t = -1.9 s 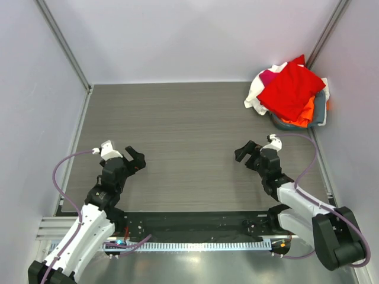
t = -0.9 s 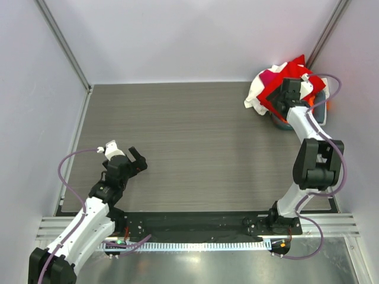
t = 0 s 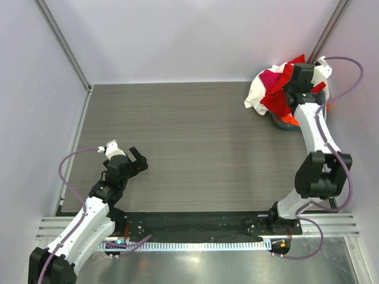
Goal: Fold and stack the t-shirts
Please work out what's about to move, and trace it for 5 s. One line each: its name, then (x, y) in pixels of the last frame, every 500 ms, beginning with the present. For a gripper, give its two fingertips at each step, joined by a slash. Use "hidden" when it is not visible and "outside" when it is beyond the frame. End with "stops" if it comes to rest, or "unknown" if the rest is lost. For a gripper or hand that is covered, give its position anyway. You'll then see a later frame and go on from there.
red t-shirt: (288, 89) (245, 86) (179, 129) (190, 175) (191, 176) (191, 176) (191, 176) (190, 174) (184, 164) (181, 163) (180, 166)
robot's left gripper: (127, 166)/(144, 157) (127, 165)/(144, 157) (124, 162)/(140, 153) (141, 168)/(153, 160) (142, 181)/(153, 170) (145, 193)/(155, 183) (153, 190)/(156, 186) (150, 175)/(150, 175) (125, 143)/(125, 143) stops
robot's right gripper: (291, 87)/(291, 87) (223, 56)/(223, 56) (223, 106)/(237, 115) (224, 152)/(234, 156) (185, 164)/(196, 159) (174, 166)/(185, 160) (181, 166)/(185, 164) (199, 146)/(199, 146) (258, 139)/(258, 139) (238, 150)/(248, 154) (189, 162)/(198, 160)

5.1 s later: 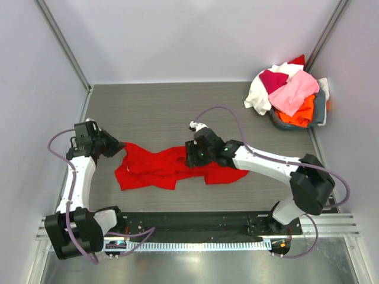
red t-shirt: (179, 166) (179, 166) (179, 166) (179, 163) (179, 158) (180, 156) (180, 156) (180, 156) (180, 156) (180, 155) (185, 144)
robot's left gripper: (124, 144)/(125, 144) (125, 141)/(125, 141) (125, 140)/(125, 140) (124, 134)/(124, 134) (127, 124)/(132, 115) (131, 150)/(136, 144) (137, 167)/(141, 163) (136, 168)/(141, 163) (139, 164)/(139, 164) (137, 157)/(137, 157) (120, 102)/(120, 102)
robot's right gripper: (186, 163)/(195, 161) (182, 165)/(190, 162) (189, 164)/(189, 164) (213, 147)/(213, 147) (248, 143)/(248, 143) (247, 144)/(247, 144) (245, 146)/(245, 146) (244, 145)/(244, 145) (244, 145)/(244, 145) (244, 145)/(244, 145) (242, 104)/(242, 104)

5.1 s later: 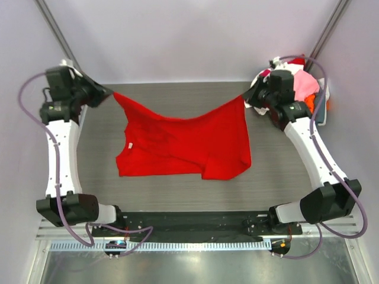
red t-shirt: (185, 142) (172, 127) (183, 164) (191, 154) (175, 67) (188, 92) (185, 123) (186, 128) (182, 130) (179, 134) (180, 133)
robot's left gripper: (112, 91)/(112, 91) (77, 84)/(78, 84) (67, 77)/(67, 77) (117, 88)/(117, 88) outside (124, 103)/(124, 103) (126, 143)/(126, 143) (124, 160)/(124, 160) (104, 160)/(104, 160) (116, 165)/(116, 165) (117, 146)/(117, 146)
robot's right gripper: (244, 96)/(244, 96) (292, 92)/(292, 92) (314, 105)/(314, 105) (252, 95)/(252, 95) (269, 31)/(269, 31) (245, 122)/(245, 122) (245, 161)/(245, 161) (249, 166)/(249, 166) (248, 172)/(248, 172) (248, 166)/(248, 166) (246, 160)/(246, 160)

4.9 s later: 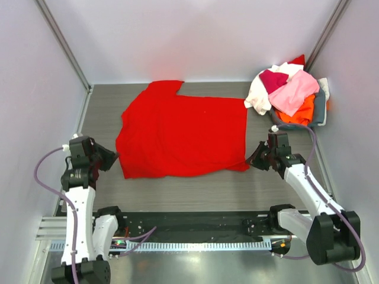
red t-shirt: (179, 134) (180, 130) (181, 127) (181, 126) (181, 123) stops
robot's left gripper: (118, 153)/(118, 153) (116, 131)/(116, 131) (117, 120)/(117, 120) (125, 107)/(125, 107) (123, 101)/(123, 101) (123, 95)/(123, 95) (128, 100)/(128, 100) (132, 99)/(132, 99) (131, 94)/(131, 94) (129, 100)/(139, 84) (120, 136)/(128, 117)
robot's right gripper: (247, 162)/(247, 162) (243, 154)/(243, 154) (243, 148)/(243, 148) (243, 145)/(243, 145) (243, 139)/(243, 139) (244, 133)/(244, 133) (243, 133)/(243, 133) (244, 132)/(244, 132) (245, 130)/(245, 130) (242, 128)/(250, 134) (245, 143)/(252, 151)

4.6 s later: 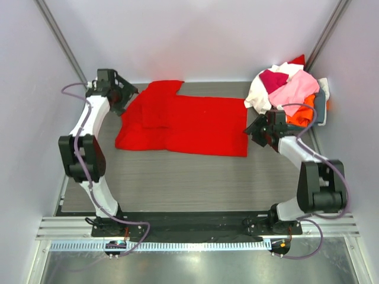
red t-shirt: (181, 121) (181, 121) (181, 121) (182, 122) (185, 123) (188, 124) (188, 124) (186, 128) (186, 125) (185, 131) (182, 141)
robot's left gripper: (126, 109)/(137, 93) (122, 146)/(130, 128) (123, 155)/(129, 136) (122, 158)/(127, 139) (128, 163)/(132, 148) (129, 154)/(131, 147) (126, 147)/(126, 147) (121, 149)/(121, 149) (119, 142)/(119, 142) (114, 162)/(114, 162) (115, 179)/(115, 179)
robot's right gripper: (244, 131)/(252, 138) (243, 149)/(249, 156) (240, 152)/(244, 160) (246, 155)/(246, 155) (253, 154)/(253, 154) (254, 157)/(254, 157) (254, 157)/(254, 157) (254, 158)/(254, 158) (254, 161)/(254, 161) (254, 160)/(254, 160) (256, 166)/(256, 166)

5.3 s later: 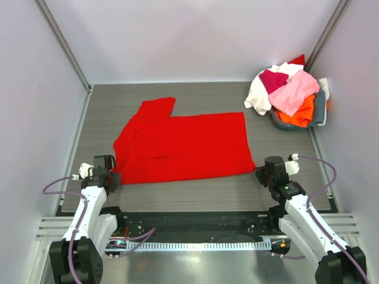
red t-shirt: (181, 146) (179, 137) (179, 144) (180, 141) (178, 145) (178, 150) (178, 158) stops
robot's left gripper: (117, 182)/(117, 182) (103, 133)/(103, 133) (110, 176)/(110, 176) (114, 174)/(114, 174) (106, 162)/(106, 161) (109, 179)/(109, 179) (105, 187)/(109, 174) (109, 156)/(119, 142) (120, 124)/(130, 111) (125, 112)/(134, 100) (131, 115)/(140, 104)
robot's right gripper: (256, 170)/(256, 170) (255, 164)/(255, 164) (258, 165)/(258, 165) (258, 166)/(258, 166) (259, 159)/(259, 159) (260, 163)/(260, 163) (257, 168)/(262, 176) (246, 146)/(253, 150) (237, 124)/(245, 127) (237, 119)/(245, 122) (238, 120)/(241, 121)

